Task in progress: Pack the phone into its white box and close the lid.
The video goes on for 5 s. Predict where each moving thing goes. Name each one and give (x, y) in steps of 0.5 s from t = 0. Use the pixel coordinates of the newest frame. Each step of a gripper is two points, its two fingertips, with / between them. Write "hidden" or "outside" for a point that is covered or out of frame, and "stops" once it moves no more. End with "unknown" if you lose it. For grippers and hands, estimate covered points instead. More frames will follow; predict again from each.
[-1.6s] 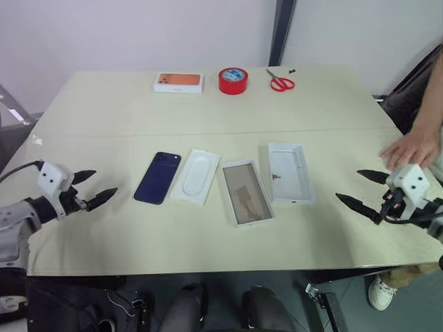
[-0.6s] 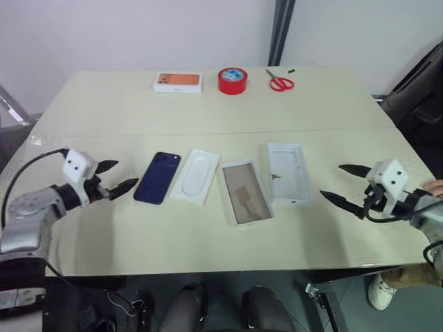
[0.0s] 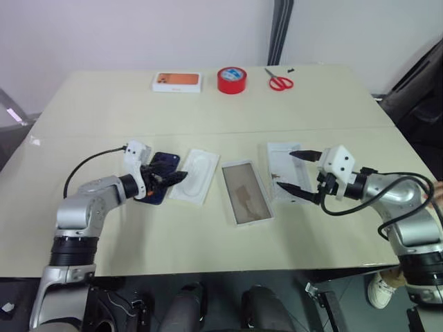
white insert tray: (195, 176) (194, 175) (194, 175) (197, 178) (199, 179) (204, 178) (201, 168) (205, 157) (214, 147) (224, 159) (232, 168)
white box base with brown interior: (247, 192) (247, 192) (247, 192) (247, 192) (247, 192) (249, 192) (249, 192) (245, 184) (237, 168) (236, 170) (235, 172)
left gripper: (168, 163)/(188, 173) (176, 168)/(194, 174) (181, 173)/(199, 175) (181, 177)/(197, 175) (187, 180)/(201, 178) (189, 180)/(194, 179) (188, 169)/(191, 168) (192, 159)/(195, 158) (200, 150)/(203, 148) (209, 158)/(213, 155) (213, 162)/(219, 159)
right gripper: (289, 154)/(276, 182) (287, 155)/(274, 183) (285, 156)/(272, 185) (284, 156)/(271, 184) (285, 156)/(271, 183) (282, 161)/(269, 190) (260, 193)/(256, 227) (241, 203)/(240, 228) (234, 188)/(231, 193) (257, 178)/(252, 189) (269, 165)/(263, 179)

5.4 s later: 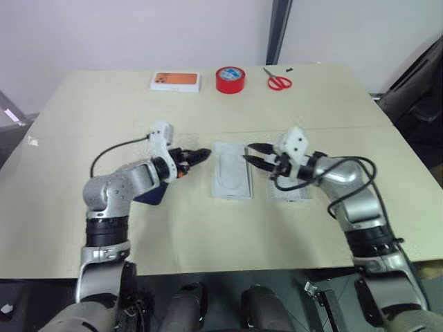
dark blue phone: (157, 178) (157, 178) (157, 178) (157, 178) (155, 178) (158, 178) (161, 178) (165, 176) (167, 176) (167, 176) (172, 171)
white insert tray: (230, 170) (233, 171) (234, 172) (234, 178) (233, 182) (234, 183) stops
white box base with brown interior: (233, 172) (235, 172) (235, 172) (235, 178) (233, 183) (234, 183) stops
left gripper: (203, 154)/(211, 151) (168, 149)/(186, 158) (169, 153)/(186, 162) (168, 152)/(185, 161) (160, 156)/(175, 161) (156, 167)/(169, 168) (152, 178)/(163, 176) (159, 180)/(170, 176) (164, 180)/(167, 178) (163, 181)/(167, 178) (169, 177)/(172, 175)
right gripper: (247, 145)/(242, 156) (228, 167)/(226, 168) (232, 170)/(230, 172) (230, 187)/(228, 190) (221, 188)/(220, 190) (200, 185)/(199, 187) (179, 182)/(177, 185) (174, 183)/(172, 186) (176, 183)/(175, 185) (188, 160)/(182, 176) (208, 177)/(205, 197)

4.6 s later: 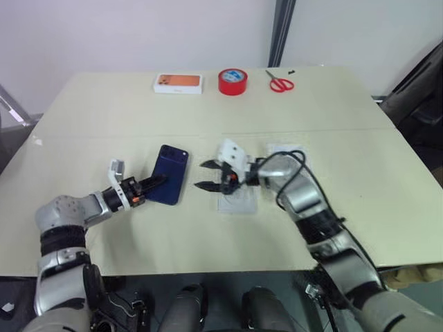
dark blue phone: (167, 174) (173, 170) (179, 166) (183, 163) (189, 163) (195, 163) (203, 169) (217, 178) (219, 183) (219, 183) (231, 182)
white insert tray: (237, 183) (237, 183) (237, 182) (236, 182) (229, 182) (223, 182) (219, 182) (219, 182) hidden hidden hidden
white box base with brown interior: (237, 184) (237, 183) (237, 183) (236, 183) (229, 183) (223, 183) (219, 183) (219, 183) (219, 183) (219, 183) (231, 183)
left gripper: (164, 180)/(167, 178) (170, 176)/(174, 174) (176, 172)/(180, 170) (181, 169)/(185, 167) (187, 169)/(190, 167) (192, 169)/(196, 167) (200, 173)/(204, 171) (203, 179)/(209, 174) (194, 179)/(203, 175) (193, 180)/(199, 177) (208, 181)/(213, 179)
right gripper: (199, 165)/(194, 184) (211, 180)/(207, 200) (222, 194)/(221, 217) (228, 200)/(229, 221) (228, 197)/(228, 221) (227, 194)/(226, 221) (240, 184)/(237, 212) (248, 178)/(244, 204) (248, 176)/(244, 198) (242, 177)/(240, 186) (250, 176)/(249, 180)

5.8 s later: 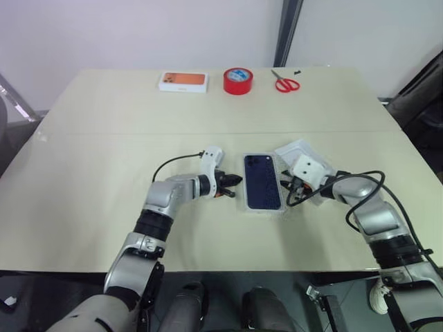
white box lid with phone picture: (309, 171) (311, 169) (311, 169) (311, 169) (310, 166) (289, 160) (247, 160) (221, 166) (221, 168) (226, 176) (237, 176)
left gripper: (238, 179)/(243, 178) (222, 175)/(233, 182) (200, 177)/(207, 191) (197, 181)/(203, 199) (200, 182)/(207, 200) (196, 172)/(205, 188) (191, 160)/(201, 173) (191, 156)/(202, 166) (198, 160)/(210, 171) (207, 170)/(212, 173) (227, 175)/(230, 176)
right gripper: (281, 172)/(280, 182) (293, 164)/(283, 188) (301, 168)/(289, 189) (306, 172)/(294, 194) (309, 175)/(301, 187) (289, 172)/(285, 175) (250, 174)/(245, 174) (224, 182)/(220, 180) (222, 178)/(218, 176) (226, 182)/(222, 179) (242, 173)/(231, 165)

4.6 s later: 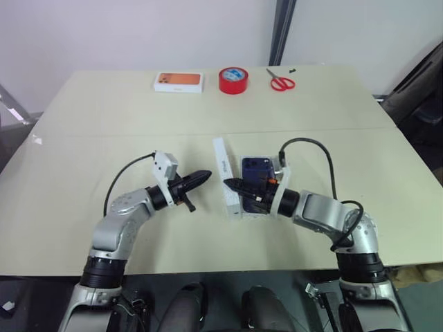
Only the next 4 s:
white box lid with phone picture: (228, 178) (239, 177) (249, 179) (252, 182) (259, 183) (262, 183) (264, 185) stops
left gripper: (209, 172)/(212, 173) (227, 175)/(229, 175) (223, 176)/(226, 177) (218, 184)/(221, 185) (234, 181)/(237, 181) (237, 179)/(239, 181) (240, 178)/(243, 180) (237, 151)/(240, 152) (258, 169)/(260, 170)
right gripper: (228, 183)/(223, 181) (252, 169)/(240, 163) (289, 159)/(274, 159) (276, 176)/(274, 177) (277, 169)/(275, 170) (280, 168)/(278, 169) (282, 174)/(280, 175) (282, 164)/(280, 165) (266, 185)/(263, 187)

